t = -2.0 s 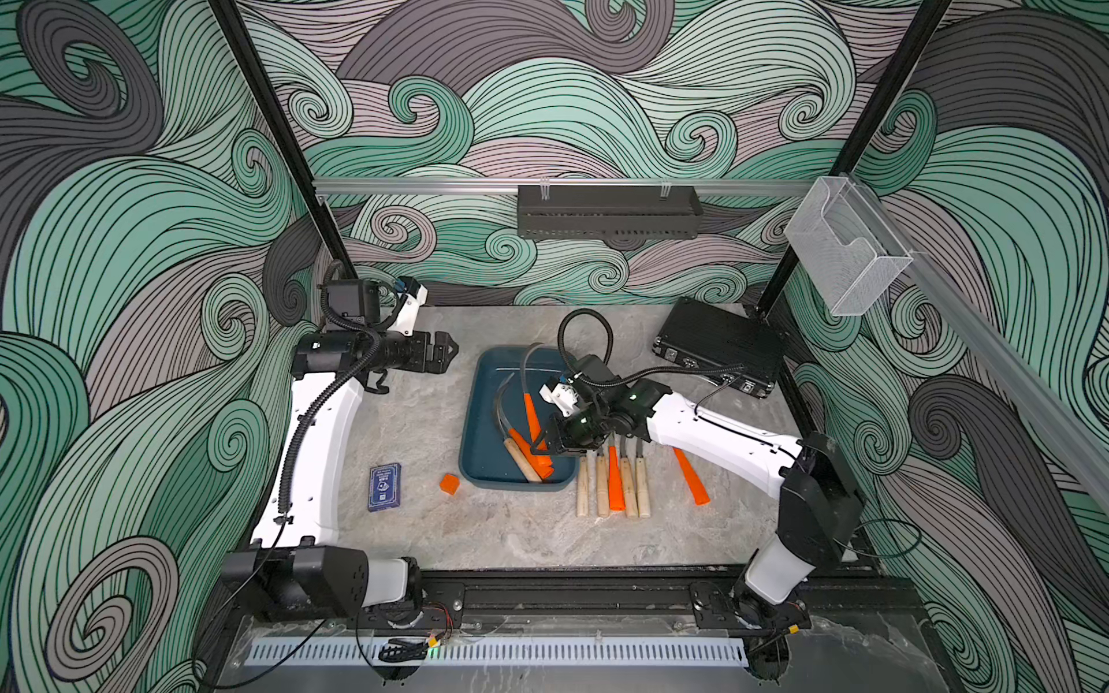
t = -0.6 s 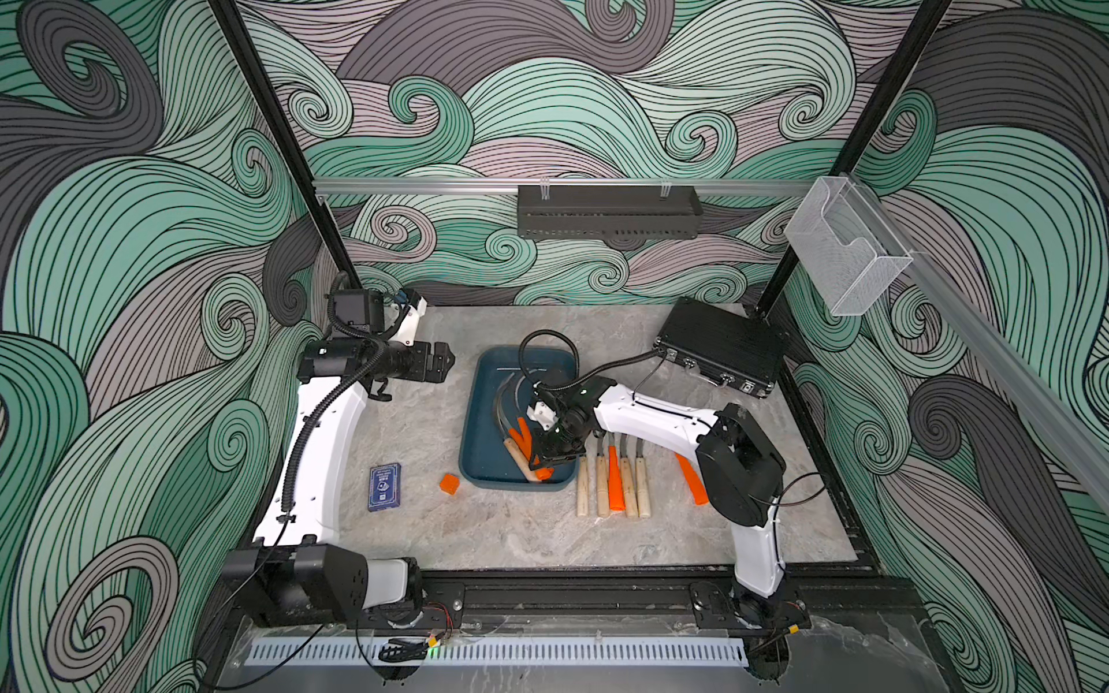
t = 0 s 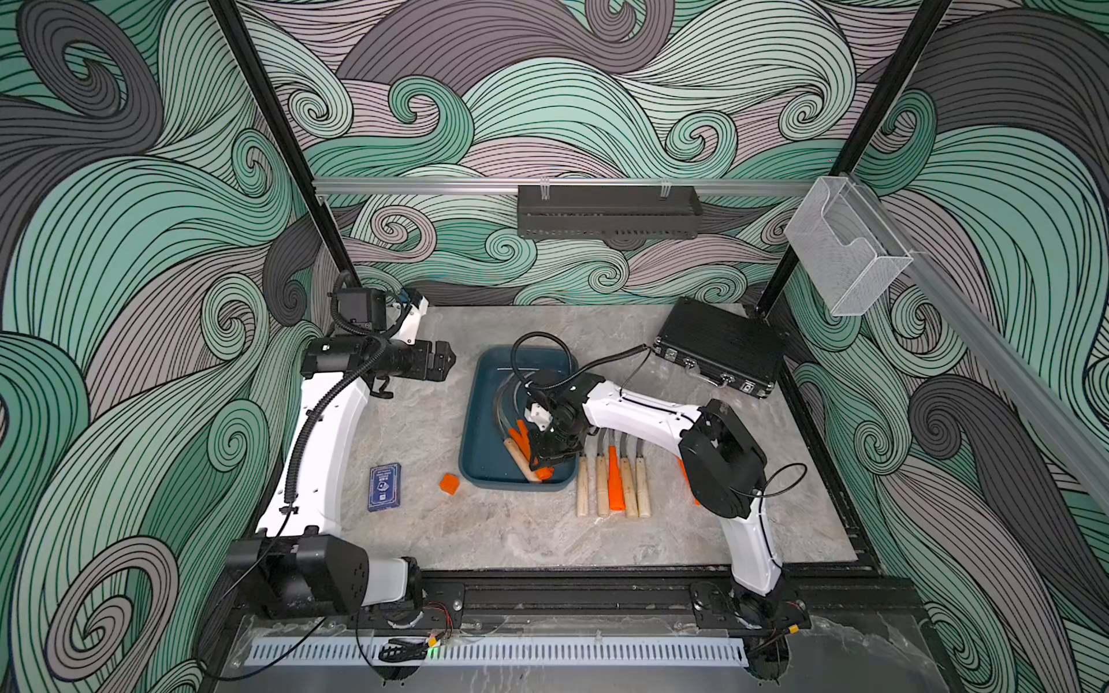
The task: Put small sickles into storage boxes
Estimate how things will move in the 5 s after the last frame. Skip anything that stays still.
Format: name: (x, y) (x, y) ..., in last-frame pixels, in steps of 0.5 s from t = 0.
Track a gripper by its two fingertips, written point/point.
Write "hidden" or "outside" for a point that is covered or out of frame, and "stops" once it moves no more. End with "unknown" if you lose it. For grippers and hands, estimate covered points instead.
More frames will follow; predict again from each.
robot's right gripper: (533, 468)/(544, 466) (530, 471)/(545, 467) (532, 459)/(549, 454) (543, 436)/(561, 429) (567, 408)/(586, 401) (600, 409)/(642, 404) (604, 425)/(638, 423) (619, 430)/(651, 431) (635, 436)/(664, 439) (636, 449)/(664, 451) (636, 469)/(663, 469)

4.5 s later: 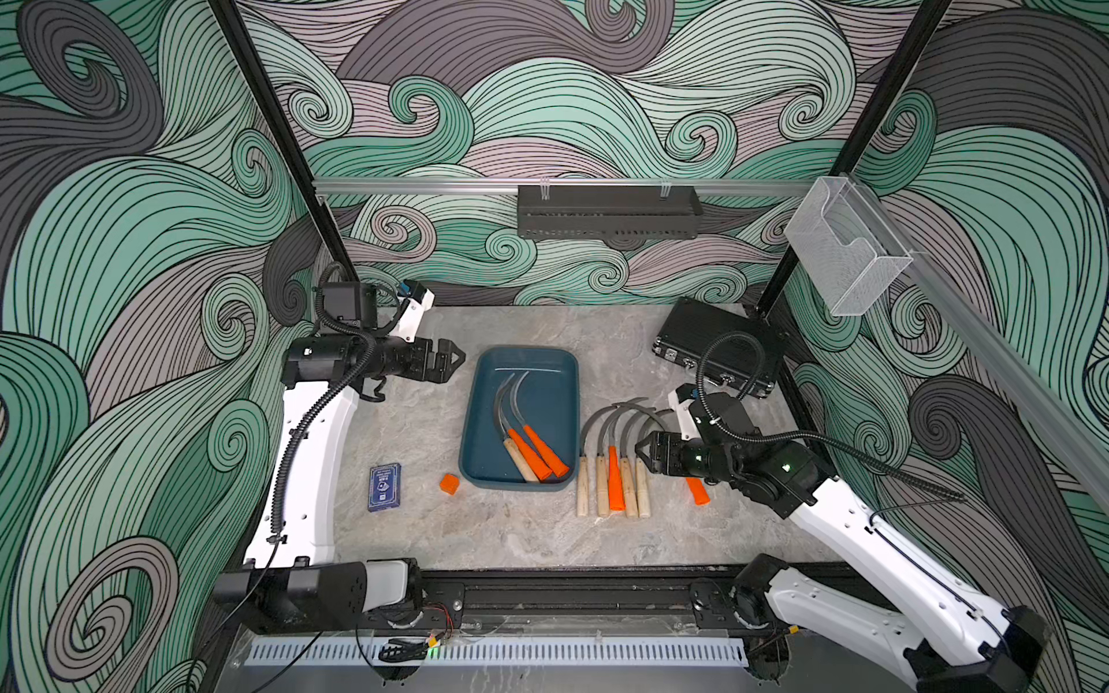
robot's left gripper: (420, 348)/(464, 358) (414, 363)/(458, 375) (406, 360)/(453, 372) (411, 352)/(457, 363) (413, 377)/(458, 388) (422, 367)/(465, 379) (433, 366)/(473, 379) (438, 367)/(476, 379) stops
robot's right gripper: (636, 449)/(664, 451) (636, 469)/(663, 469) (639, 469)/(666, 469) (638, 466)/(666, 467) (639, 481)/(665, 481) (655, 480)/(683, 482) (672, 476)/(702, 481) stops

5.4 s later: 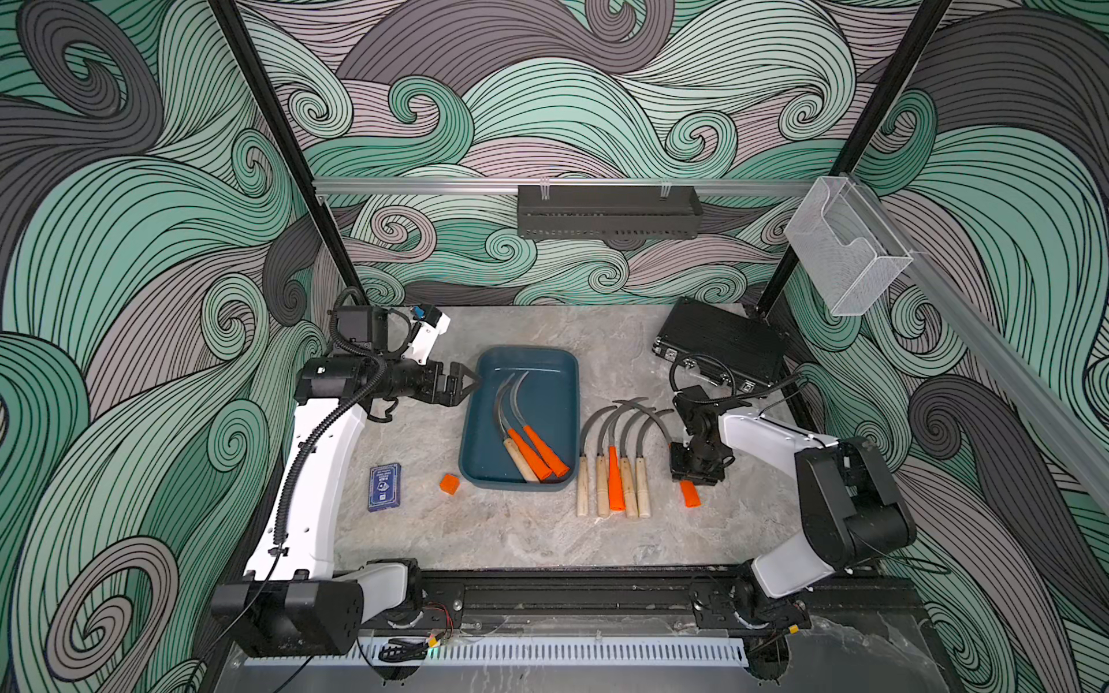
orange-handled sickle: (672, 454) (674, 452) (672, 451) (669, 451) (666, 444) (664, 436) (654, 418) (642, 397) (626, 383) (598, 379) (577, 384)
robot's left gripper: (442, 371)/(480, 381) (444, 371)/(482, 381) (445, 371)/(483, 381) (444, 371)/(482, 382) (442, 371)/(481, 381) (442, 371)/(481, 381) (434, 369)/(475, 377) (424, 366)/(468, 373) (438, 371)/(478, 380) (412, 376)/(456, 381) (405, 371)/(450, 375)
robot's right gripper: (674, 480)/(692, 483) (675, 481)/(688, 483) (675, 480)/(686, 482) (670, 479)/(681, 481) (665, 470)/(675, 473) (664, 464)/(673, 467) (655, 444)/(664, 448) (643, 426)/(650, 430) (627, 417)/(633, 421) (597, 414)/(603, 417) (566, 411)/(573, 414)

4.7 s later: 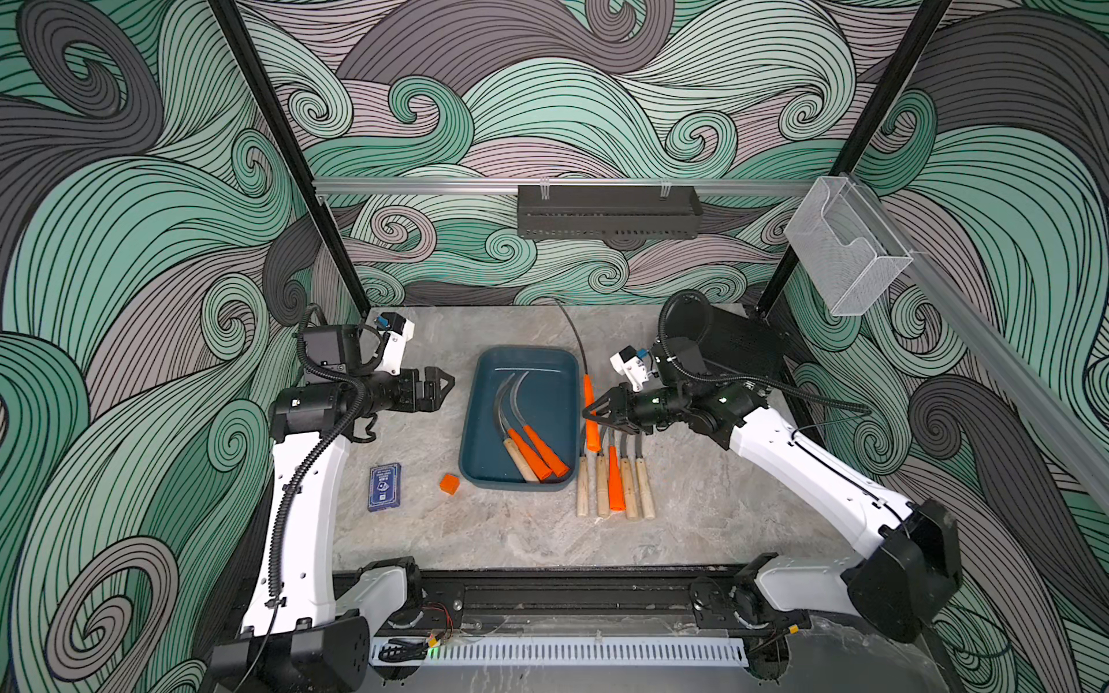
orange-handled sickle: (584, 379) (572, 386) (560, 393) (548, 400) (546, 405) (544, 410) (543, 413) (543, 417) (539, 421) stops
robot's right gripper: (584, 415)/(591, 418) (558, 413)/(565, 417) (552, 423)/(559, 426) (550, 431)/(558, 433) (545, 435)/(553, 436) (545, 436)/(555, 437) (547, 442)/(556, 442) stops

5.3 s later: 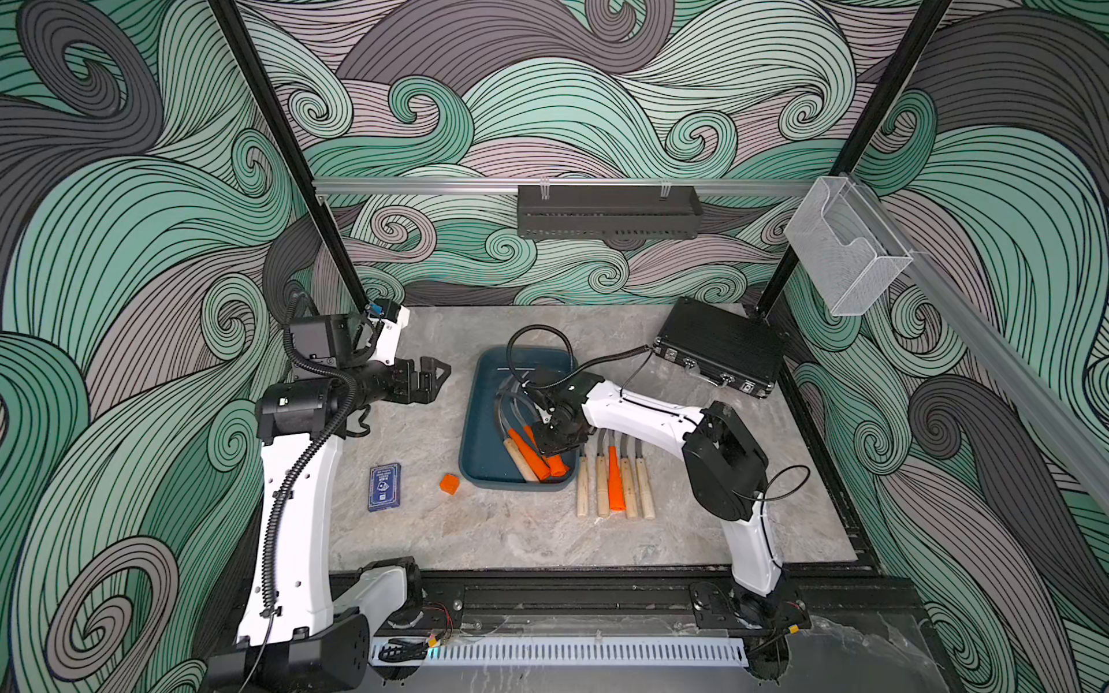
robot's left gripper: (401, 363)/(448, 369) (395, 353)/(444, 360) (392, 351)/(441, 358) (391, 351)/(441, 358) (396, 353)/(444, 359) (397, 356)/(444, 363) (395, 362)/(444, 370) (399, 364)/(447, 372) (407, 376)/(452, 382) (410, 378)/(454, 386) (434, 376)/(471, 391)
robot's right gripper: (544, 452)/(555, 449) (541, 447)/(558, 441) (557, 408)/(578, 402) (584, 420)/(626, 408) (600, 436)/(637, 426) (621, 441)/(660, 435) (612, 445)/(647, 440) (612, 460)/(642, 457) (642, 476)/(672, 477) (648, 485)/(679, 488) (655, 488)/(686, 492)

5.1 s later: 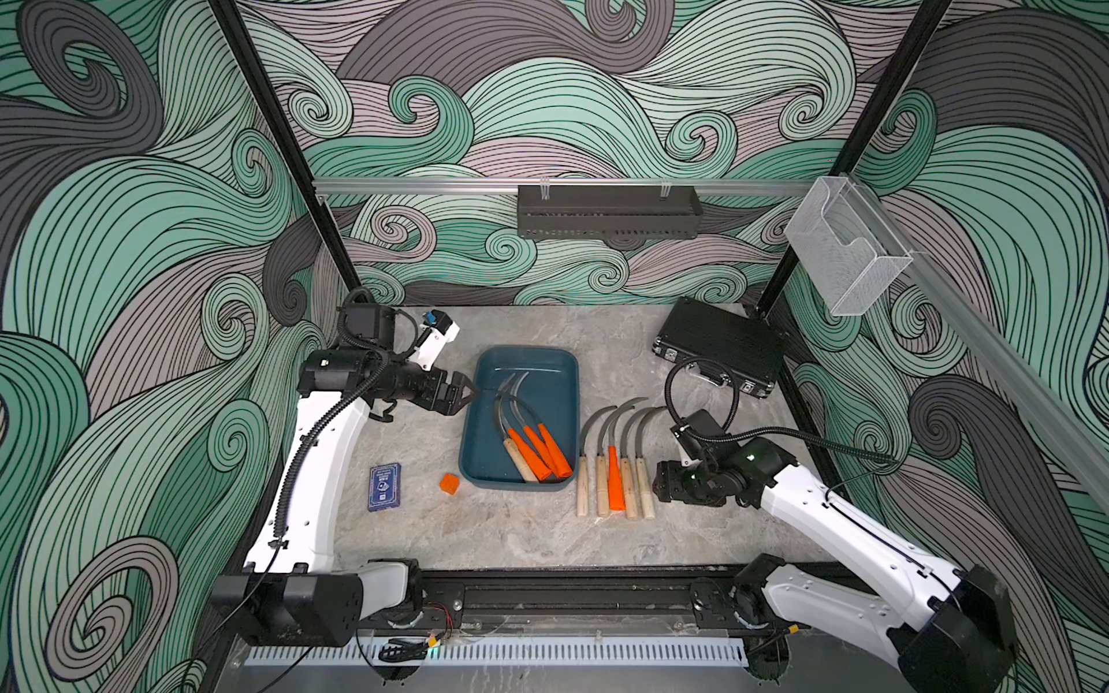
robot's right gripper: (655, 488)/(686, 492) (657, 488)/(686, 492) (655, 494)/(684, 496) (652, 491)/(677, 492) (650, 494)/(674, 495) (647, 492)/(669, 493) (644, 499)/(667, 499) (642, 501)/(664, 500) (641, 498)/(660, 497) stops

